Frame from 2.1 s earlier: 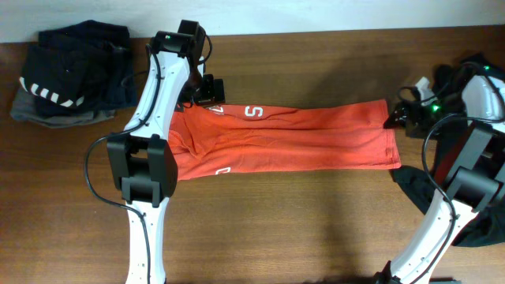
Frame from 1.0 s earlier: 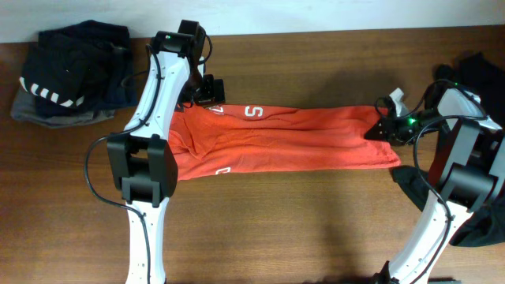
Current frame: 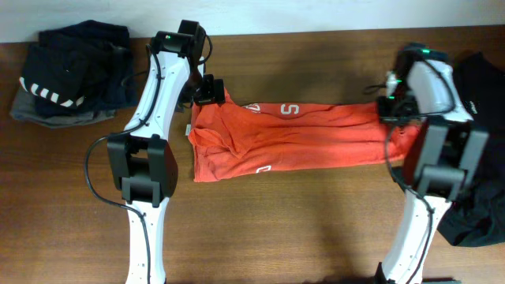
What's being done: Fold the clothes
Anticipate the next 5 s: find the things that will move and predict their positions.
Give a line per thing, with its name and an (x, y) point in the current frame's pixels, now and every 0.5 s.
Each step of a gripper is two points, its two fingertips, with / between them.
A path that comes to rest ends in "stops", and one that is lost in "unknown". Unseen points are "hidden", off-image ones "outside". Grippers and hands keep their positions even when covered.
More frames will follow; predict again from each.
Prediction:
red T-shirt with white lettering: (296, 136) (287, 137) (285, 137) (285, 137) (285, 137) (281, 138) stops
robot's right gripper: (390, 128)/(390, 128) (347, 129)/(359, 127) (345, 127)/(364, 125) (366, 100)/(384, 104) (348, 116)/(358, 118) (332, 119)/(334, 119) (330, 124)/(337, 125) (310, 129)/(331, 126) (352, 102)/(388, 101) (356, 125)/(380, 125) (346, 133)/(363, 133)

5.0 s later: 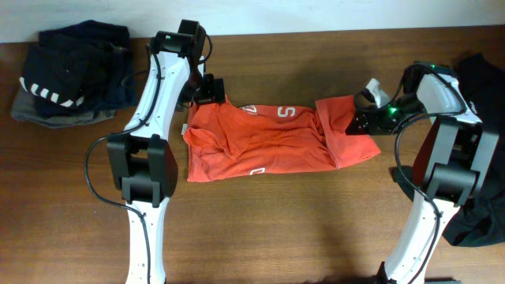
red T-shirt with white lettering: (278, 138) (279, 137) (309, 138) (298, 140) (288, 142) stops
robot's right gripper: (346, 133)/(363, 133) (358, 134)/(359, 134) (393, 139)/(394, 139) (372, 128)/(372, 128) (331, 132)/(344, 129) (318, 115)/(338, 115) (316, 106)/(320, 106) (325, 106)/(325, 106) (324, 115)/(324, 115) (328, 128)/(335, 130) (330, 158)/(331, 158)

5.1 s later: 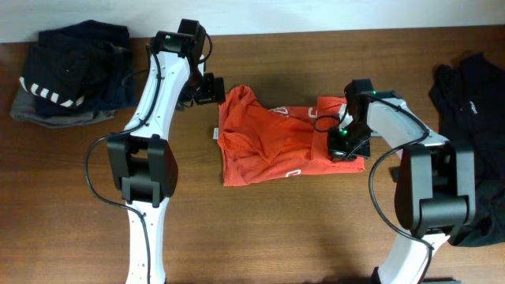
red T-shirt with white lettering: (288, 140) (288, 140) (288, 140) (289, 140) (293, 141) (305, 144) (251, 138) (206, 133) (210, 131) (225, 129) (224, 128)
robot's left gripper: (185, 108)/(220, 103) (191, 112)/(224, 106) (205, 132)/(236, 125) (219, 140)/(243, 127) (253, 138)/(277, 126) (270, 140)/(271, 140) (207, 138)/(209, 137) (151, 131)/(153, 130) (192, 113)/(194, 113) (223, 115)/(259, 122) (184, 99)/(222, 102)
robot's right gripper: (333, 160)/(335, 160) (323, 137)/(357, 144) (323, 137)/(357, 144) (323, 136)/(357, 143) (323, 136)/(357, 143) (323, 137)/(357, 144) (323, 137)/(357, 144) (322, 133)/(356, 140) (322, 132)/(356, 139) (322, 134)/(356, 141) (320, 128)/(353, 135)

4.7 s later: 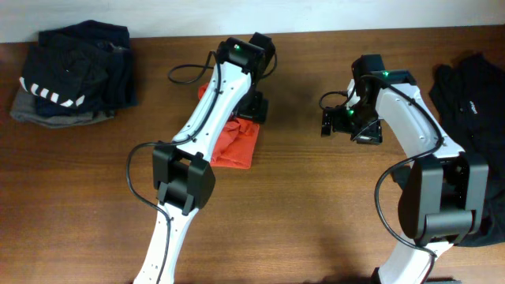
robot's left gripper: (216, 113)/(252, 121) (157, 95)/(195, 89) (174, 92)/(208, 83) (141, 97)/(174, 83) (175, 134)/(198, 116) (184, 146)/(204, 127) (190, 139)/(198, 131) (208, 131)/(213, 128) (235, 143)/(240, 142) (238, 137)/(251, 137) (219, 103)/(251, 103)
robot's right gripper: (322, 134)/(356, 141) (318, 125)/(351, 132) stops

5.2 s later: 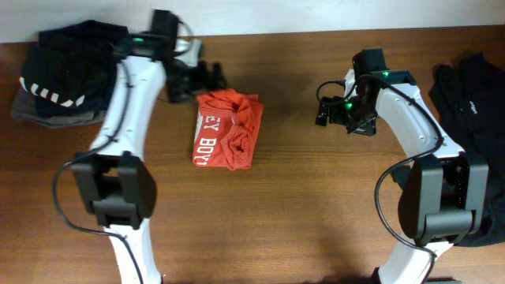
robot's left gripper: (191, 96)/(222, 85) (179, 99)/(206, 82) (191, 103)/(214, 87) (213, 104)/(225, 97) (216, 97)/(222, 93) (253, 104)/(258, 102) (243, 95)/(274, 94) (169, 76)/(204, 66) (147, 91)/(181, 76) (151, 91)/(185, 77) (155, 90)/(191, 79)
robot's right gripper: (317, 122)/(349, 129) (317, 123)/(349, 130) (317, 123)/(349, 130) (317, 123)/(349, 131) (317, 123)/(349, 130) (317, 122)/(349, 129) (317, 122)/(349, 129) (296, 103)/(307, 105) (243, 108)/(243, 108) (279, 99)/(279, 99) (273, 94)/(274, 94)

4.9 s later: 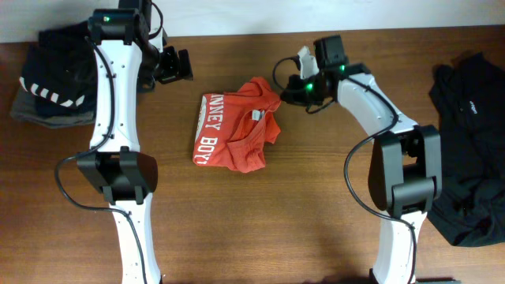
robot's left gripper: (155, 90)/(191, 79) (155, 88)/(191, 77) (155, 89)/(191, 78) (154, 89)/(190, 78) (154, 90)/(190, 79) (154, 90)/(190, 79) (154, 90)/(190, 79) (152, 90)/(188, 79) (155, 90)/(191, 80) (189, 114)/(218, 106) (191, 126)/(214, 116)
robot's right gripper: (280, 96)/(280, 96) (246, 114)/(249, 114) (280, 140)/(283, 140) (288, 124)/(290, 124) (236, 134)/(264, 133) (241, 131)/(262, 130) (240, 148)/(252, 147) (270, 151)/(275, 151) (273, 137)/(307, 131) (327, 118)/(362, 122) (334, 117)/(369, 123)

